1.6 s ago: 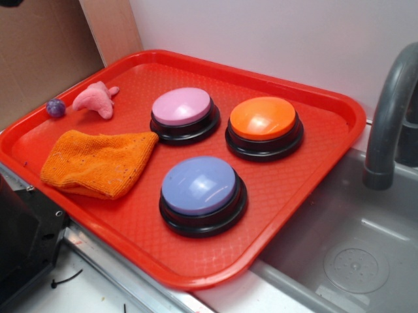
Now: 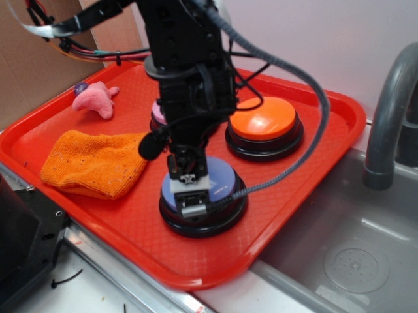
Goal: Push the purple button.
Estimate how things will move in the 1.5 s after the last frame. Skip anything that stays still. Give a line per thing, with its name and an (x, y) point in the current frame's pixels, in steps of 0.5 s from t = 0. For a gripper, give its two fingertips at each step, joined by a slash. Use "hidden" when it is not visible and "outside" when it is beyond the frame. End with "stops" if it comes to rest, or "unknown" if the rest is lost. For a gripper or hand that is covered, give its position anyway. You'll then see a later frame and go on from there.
robot's right gripper: (202, 163)/(207, 212) (217, 173)/(222, 219) (194, 155)/(201, 203) (193, 136)/(199, 182)

